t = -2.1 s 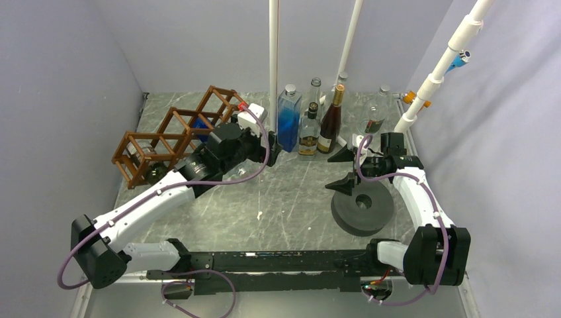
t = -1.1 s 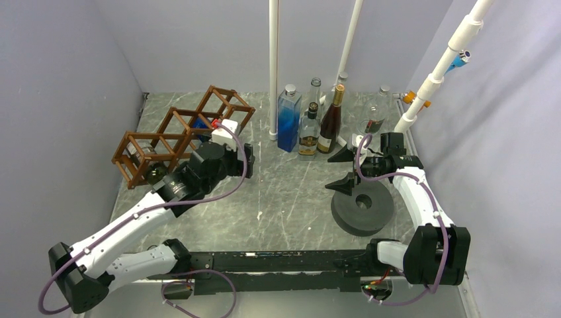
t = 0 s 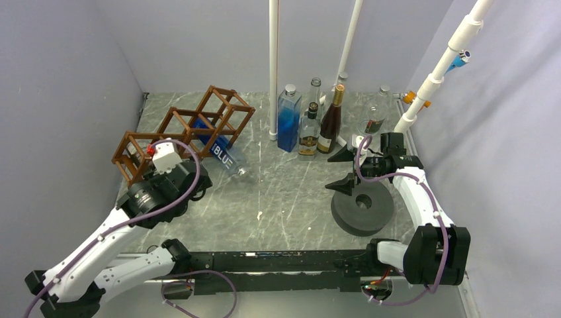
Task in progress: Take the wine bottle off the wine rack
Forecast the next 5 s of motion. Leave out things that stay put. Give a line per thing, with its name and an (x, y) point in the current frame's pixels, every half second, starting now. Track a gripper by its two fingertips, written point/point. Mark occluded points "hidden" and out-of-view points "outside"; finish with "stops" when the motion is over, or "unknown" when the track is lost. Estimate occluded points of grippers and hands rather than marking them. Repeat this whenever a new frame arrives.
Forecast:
dark green wine bottle: (152, 166) (152, 166) (152, 166) (152, 166) (152, 166) (152, 166) (155, 172) (159, 179) (164, 187) (165, 191) (161, 195)
robot's left gripper: (174, 186)/(202, 174) (156, 193)/(182, 178) (154, 198)/(177, 182) (156, 193)/(175, 180) (160, 191)/(175, 180) (164, 191)/(172, 185) (170, 197)/(177, 191) (174, 205)/(181, 199) (179, 213)/(185, 206) (182, 222)/(187, 215) (180, 227)/(185, 221)

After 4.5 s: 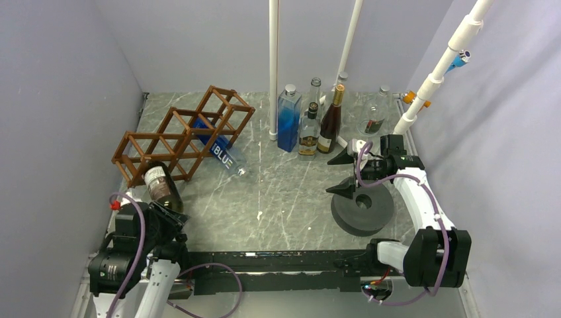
dark green wine bottle: (165, 191) (160, 195) (173, 201) (191, 208) (205, 212) (217, 208) (244, 200) (273, 193) (299, 196) stops
robot's left gripper: (182, 223)/(187, 216) (181, 228)/(185, 221) (190, 235)/(194, 228) (200, 242)/(205, 236) (208, 244)/(213, 239) (215, 238)/(220, 233) (224, 234)/(230, 230) (260, 214)/(267, 212) (279, 211)/(286, 209) (284, 211)/(291, 209) (286, 210)/(294, 207)
robot's right gripper: (326, 189)/(328, 164) (326, 189)/(328, 164) (327, 190)/(328, 164) (327, 191)/(328, 165) (326, 192)/(326, 166) (320, 200)/(317, 172) (315, 207)/(309, 179) (313, 211)/(305, 182) (305, 208)/(299, 179) (297, 212)/(291, 183) (292, 211)/(288, 188)

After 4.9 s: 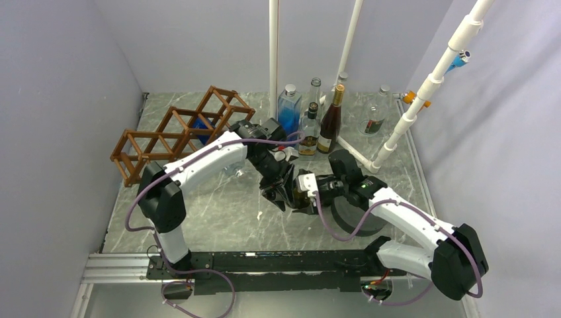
dark green wine bottle: (302, 197) (303, 199) (303, 200) (307, 198) (317, 191) stops
robot's left gripper: (286, 210)/(294, 207) (282, 211)/(299, 205) (267, 202)/(285, 199) (250, 184)/(262, 189) (249, 171)/(261, 186) (270, 172)/(284, 196) (282, 174)/(296, 201) (291, 178)/(304, 204) (298, 171)/(310, 190) (309, 172)/(318, 184) (315, 169)/(321, 177)
robot's right gripper: (292, 211)/(287, 187) (294, 215)/(289, 192) (297, 217)/(291, 195) (300, 214)/(294, 192) (308, 204)/(303, 182) stops

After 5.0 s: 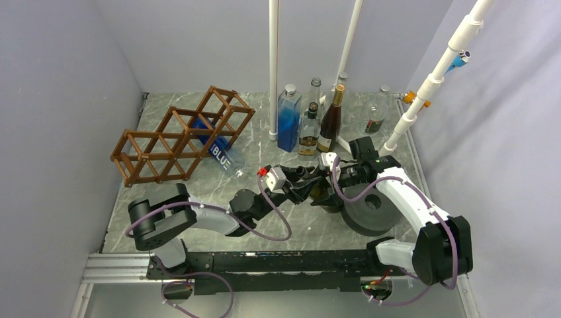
dark green wine bottle: (320, 191) (319, 189) (308, 189) (294, 186) (281, 171) (270, 152) (265, 140) (261, 131) stops
robot's left gripper: (315, 169)/(321, 177) (317, 169)/(322, 176) (313, 168)/(318, 175) (300, 161)/(306, 168) (286, 141)/(292, 146) (274, 120)/(280, 124) (268, 105)/(275, 108) (263, 100)/(270, 103) (262, 100)/(269, 103) (261, 99)/(269, 102) (254, 92)/(272, 98)
robot's right gripper: (311, 203)/(307, 182) (310, 202)/(306, 180) (310, 201)/(306, 175) (316, 196)/(315, 170) stops

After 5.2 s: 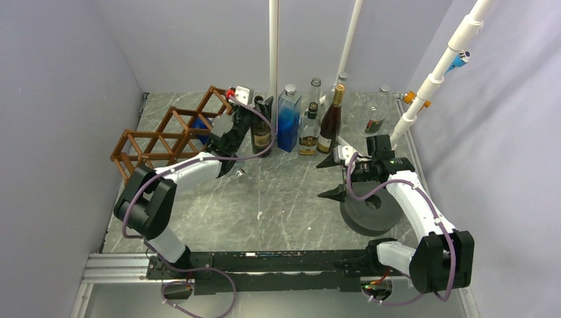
robot's left gripper: (252, 91)/(273, 97) (249, 92)/(273, 99) (247, 99)/(270, 107) (240, 104)/(263, 111) (233, 124)/(254, 128) (231, 149)/(249, 147) (227, 163)/(244, 157) (223, 172)/(240, 162) (218, 171)/(237, 155) (218, 166)/(237, 152) (216, 163)/(234, 149)

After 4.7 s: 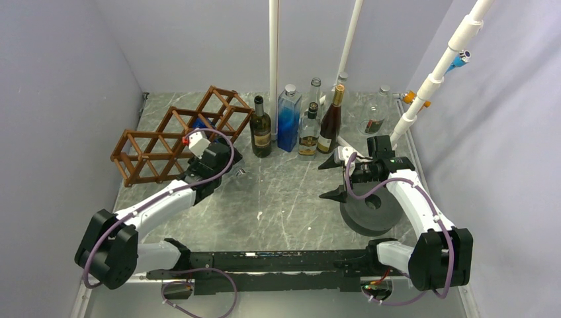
blue square bottle labelled BLUE: (219, 149) (219, 149) (218, 150) (217, 150) (217, 151) (219, 155) (222, 161) (225, 170) (226, 176) (228, 185) (233, 196)
robot's left gripper: (216, 164)/(235, 150) (216, 163)/(233, 149) (219, 163)/(233, 149) (221, 163)/(232, 150) (221, 162)/(231, 152) (221, 168)/(232, 158) (223, 176)/(235, 168) (223, 185)/(236, 177) (224, 192)/(237, 186) (225, 204)/(238, 197) (228, 214)/(241, 207)

